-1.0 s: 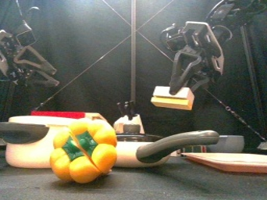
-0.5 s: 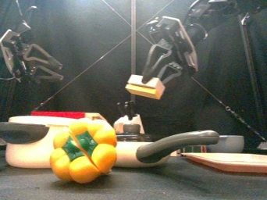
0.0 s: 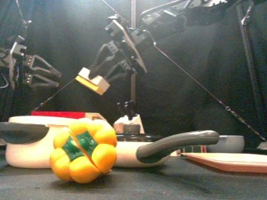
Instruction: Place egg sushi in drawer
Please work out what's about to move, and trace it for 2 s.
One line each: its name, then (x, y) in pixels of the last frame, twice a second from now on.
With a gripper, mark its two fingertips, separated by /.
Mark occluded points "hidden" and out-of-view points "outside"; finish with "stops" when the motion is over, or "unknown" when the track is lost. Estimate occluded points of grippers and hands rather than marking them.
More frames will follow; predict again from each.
egg sushi: (93, 81) (80, 94) (70, 104) hidden hidden
right gripper: (90, 78)/(100, 82) (78, 91)/(88, 96) (67, 103)/(78, 107) (65, 105)/(78, 110) (64, 108)/(78, 114)

